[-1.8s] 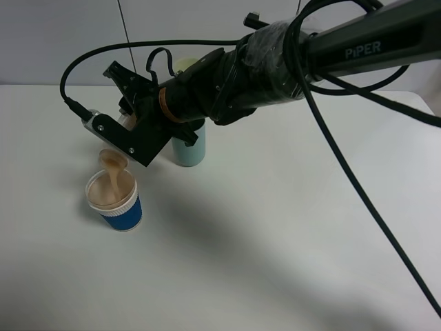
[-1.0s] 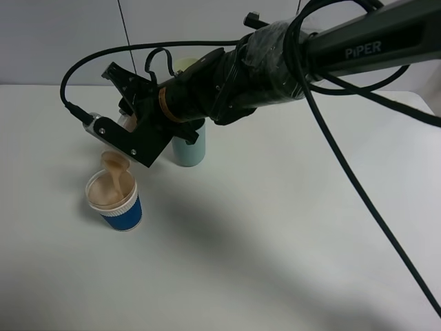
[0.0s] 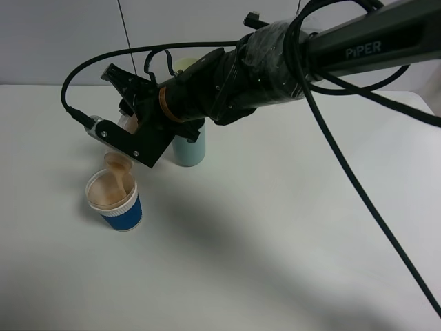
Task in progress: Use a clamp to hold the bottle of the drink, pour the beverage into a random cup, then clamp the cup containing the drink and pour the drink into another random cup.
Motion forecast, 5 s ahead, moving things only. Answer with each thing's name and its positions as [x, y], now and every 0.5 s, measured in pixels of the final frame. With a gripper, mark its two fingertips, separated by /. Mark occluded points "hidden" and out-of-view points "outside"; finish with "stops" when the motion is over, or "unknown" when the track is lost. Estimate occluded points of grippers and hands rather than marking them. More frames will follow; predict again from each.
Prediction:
clear bottle with pink label: [130, 123] [130, 123] [128, 123] [126, 124] [125, 123] [123, 124] [121, 125] [119, 126] [117, 127] [113, 126] [111, 124]
right gripper: [121, 106]/[147, 122] [121, 106]/[147, 122] [119, 107]/[147, 122] [117, 108]/[145, 121] [115, 107]/[144, 120] [113, 107]/[142, 119] [110, 109]/[140, 119] [108, 110]/[138, 119] [104, 109]/[134, 116] [98, 107]/[130, 113] [94, 103]/[126, 108]

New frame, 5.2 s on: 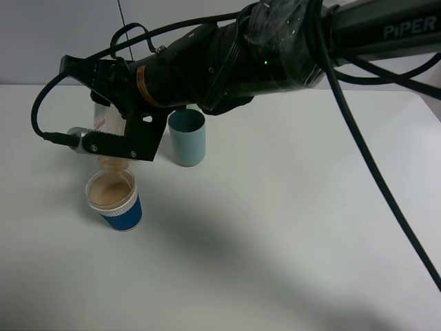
clear bottle with pink label: [110, 123] [108, 124] [103, 120] [99, 107] [109, 77] [144, 52] [189, 38] [234, 24] [264, 29] [282, 51] [301, 73]
right gripper: [92, 101]/[125, 105] [90, 101]/[123, 107] [90, 95]/[120, 109] [95, 83]/[116, 107] [121, 61]/[128, 91] [157, 46]/[164, 70] [192, 42]/[208, 50] [227, 38]/[252, 31] [252, 49]/[281, 38] [268, 73]/[298, 67] [284, 96]/[314, 96]

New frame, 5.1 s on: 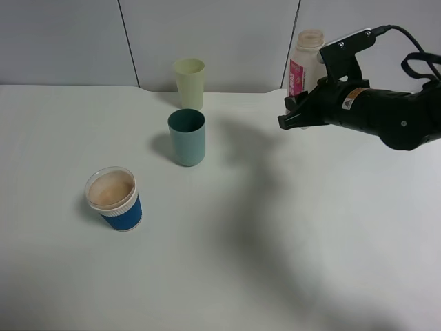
clear bottle with pink label: [305, 78] [306, 90] [309, 101] [314, 109] [317, 116] [318, 121] stops
right gripper: [287, 102]/[318, 103] [290, 109]/[319, 110] [292, 115]/[321, 116] [295, 121]/[324, 123] [297, 127]/[325, 129] [299, 132]/[327, 135] [299, 132]/[327, 135] [298, 131]/[331, 133] [296, 128]/[338, 131] [298, 117]/[345, 119] [308, 90]/[354, 93]

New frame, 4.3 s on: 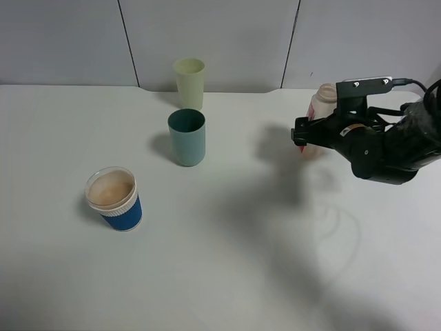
right gripper: [295, 127]/[342, 129] [305, 100]/[351, 102] [314, 73]/[360, 76] [327, 56]/[368, 64] [343, 50]/[375, 71] outside outside outside outside outside outside

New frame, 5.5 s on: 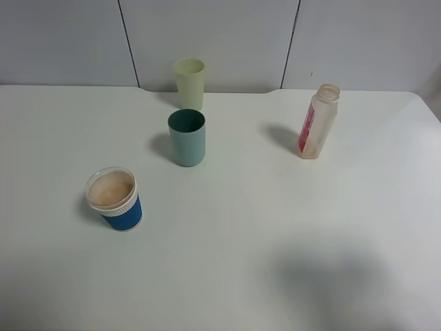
left gripper: outside outside outside outside outside outside outside outside [7, 179]/[6, 169] [17, 184]/[16, 174] [50, 158]/[49, 149]

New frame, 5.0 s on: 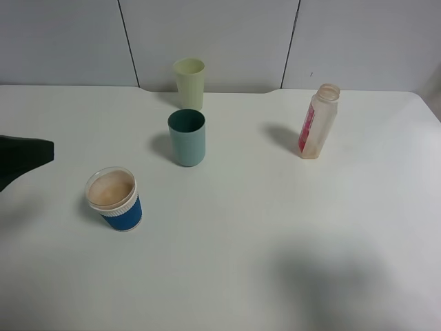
left gripper: [53, 154]/[52, 146] [61, 164]/[59, 155] [60, 181]/[52, 173] [58, 200]/[41, 193] [61, 215]/[36, 206] [73, 224]/[39, 209] [85, 233]/[42, 211] [93, 239]/[44, 212] [94, 238]/[45, 210] [97, 232]/[47, 206] [98, 226]/[48, 200]

